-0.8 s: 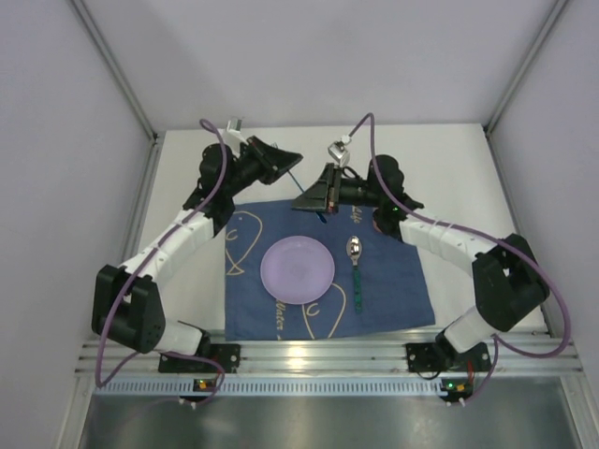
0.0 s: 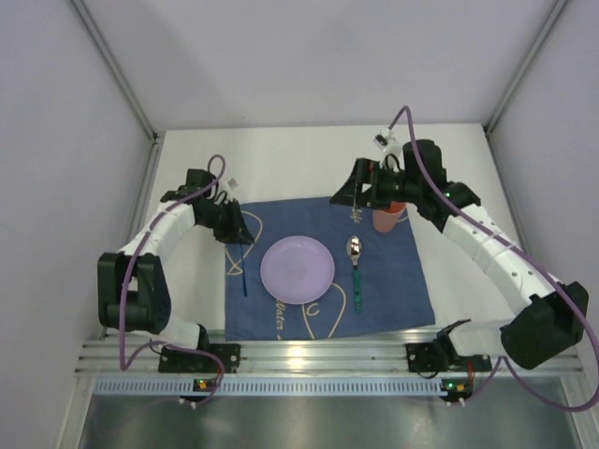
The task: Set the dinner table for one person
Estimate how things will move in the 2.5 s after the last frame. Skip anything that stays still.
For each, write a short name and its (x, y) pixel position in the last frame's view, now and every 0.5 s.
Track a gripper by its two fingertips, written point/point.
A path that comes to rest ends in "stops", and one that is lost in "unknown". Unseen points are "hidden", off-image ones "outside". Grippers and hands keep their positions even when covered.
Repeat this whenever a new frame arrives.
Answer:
thin blue fork: (242, 264) (246, 287) (257, 283) stops
robot's left gripper: (252, 242)/(254, 241) (246, 260)/(250, 258) (232, 259)/(240, 256) (194, 231)/(220, 225) (204, 213)/(226, 211) unknown
robot's right gripper: (331, 200)/(353, 202) (338, 216)/(360, 217) (345, 215)/(368, 215) (364, 198)/(390, 192) (369, 227)/(394, 222) unknown

